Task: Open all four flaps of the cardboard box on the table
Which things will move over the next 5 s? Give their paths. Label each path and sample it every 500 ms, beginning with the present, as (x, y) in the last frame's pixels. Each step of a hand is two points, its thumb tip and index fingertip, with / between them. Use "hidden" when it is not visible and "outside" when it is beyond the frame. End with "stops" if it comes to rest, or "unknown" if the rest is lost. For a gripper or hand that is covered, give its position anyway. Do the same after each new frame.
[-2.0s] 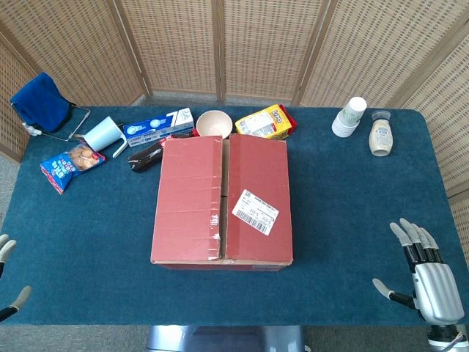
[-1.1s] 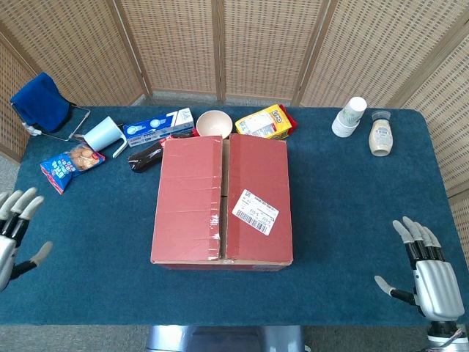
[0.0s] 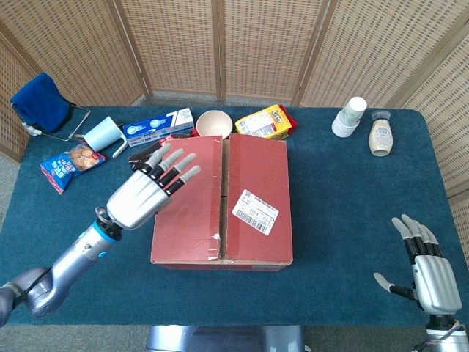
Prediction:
left robot hand: (166, 203)/(199, 168) (207, 201)/(240, 170) (232, 203)/(267, 175) (249, 198)/(290, 171) (283, 198)/(324, 169) (308, 191)/(347, 161) (317, 186)/(358, 154) (288, 188)/(331, 150) (209, 180)/(248, 138) (125, 196)/(147, 154) (52, 233)/(50, 185)

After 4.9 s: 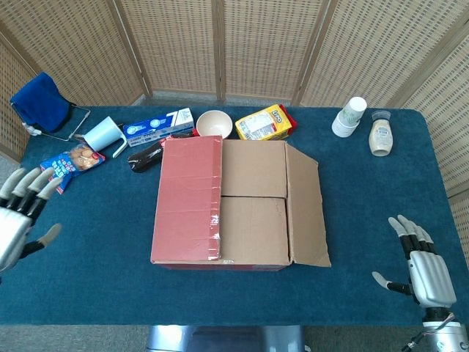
left robot hand: (59, 227)/(61, 179) (23, 260)/(8, 211) (26, 264)/(6, 214) (29, 268)/(10, 219) (32, 269)/(13, 219) (34, 269)/(17, 219) (36, 269)/(19, 220) (38, 269)/(22, 220) stops
right robot hand: (373, 273)/(390, 219) (374, 262)/(380, 205) (342, 239)/(336, 183) (313, 230)/(293, 177) (283, 226)/(255, 177) (259, 225)/(229, 175) (238, 223)/(208, 172) (239, 218)/(207, 169) (230, 216)/(199, 169) (218, 217)/(187, 165) (204, 216)/(175, 157)

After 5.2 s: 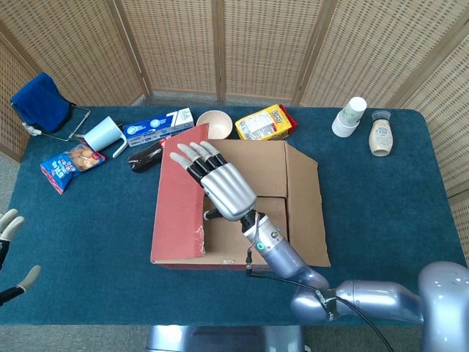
left robot hand: (38, 267)/(23, 218) (38, 267)/(22, 218) (39, 266)/(24, 216) (39, 266)/(24, 216) (39, 265)/(24, 216) (44, 265)/(31, 216) (51, 266)/(43, 218) (56, 265)/(49, 218) (62, 259)/(54, 211) (83, 243)/(79, 196) (124, 223)/(129, 175)
right robot hand: (199, 215)/(171, 155) (174, 207)/(149, 144) (151, 201)/(125, 138) (130, 200)/(98, 141) (118, 206)/(80, 147) (167, 186)/(137, 127) (239, 169)/(224, 109) (299, 165)/(298, 106) (356, 179)/(373, 120) (384, 211)/(408, 154) (406, 244)/(439, 191)

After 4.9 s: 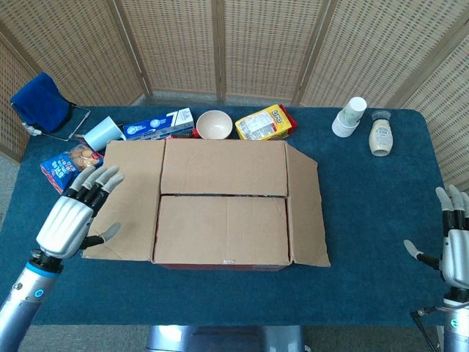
left robot hand: (119, 224)/(122, 176) (158, 215)/(169, 168) (188, 206)/(200, 161) (195, 193)/(207, 147) (188, 174)/(203, 121) (183, 122)/(195, 68) (183, 105)/(194, 53) (174, 117)/(183, 71) (177, 125)/(190, 77) (165, 169)/(181, 125) (179, 193)/(195, 155)
right robot hand: (405, 242)/(437, 189) (411, 254)/(449, 202) (410, 255)/(450, 202) (411, 255)/(451, 202) (412, 255)/(451, 202) (409, 255)/(448, 202) (409, 256)/(446, 202) (405, 257)/(442, 204) (404, 257)/(439, 203) (396, 259)/(427, 205) (394, 260)/(424, 206)

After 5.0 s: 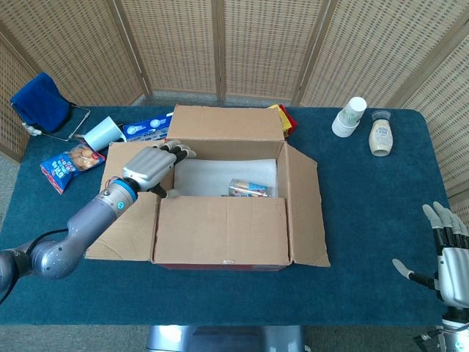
left robot hand: (179, 193)/(195, 155) (193, 204)/(210, 170) (201, 214)/(218, 181) (206, 222)/(223, 191) (211, 227)/(233, 192) (212, 234)/(236, 195) (213, 254)/(244, 214) (211, 276)/(248, 237) (216, 293)/(256, 256) (217, 300)/(257, 265) (212, 291)/(248, 256)
right robot hand: (394, 260)/(424, 206) (394, 260)/(424, 205) (392, 261)/(422, 206) (390, 261)/(420, 207) (389, 262)/(417, 208) (387, 262)/(414, 208) (385, 262)/(411, 208) (384, 262)/(409, 208) stops

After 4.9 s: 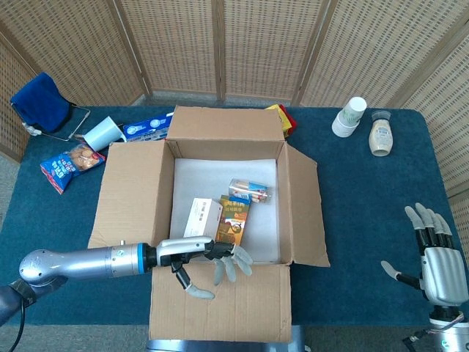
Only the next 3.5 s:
left robot hand: (214, 296)/(251, 262) (206, 271)/(237, 234) (172, 231)/(190, 179) (129, 207)/(139, 165) (82, 201)/(86, 160) (46, 224)/(44, 185) (38, 247)/(29, 210) (35, 257)/(26, 221)

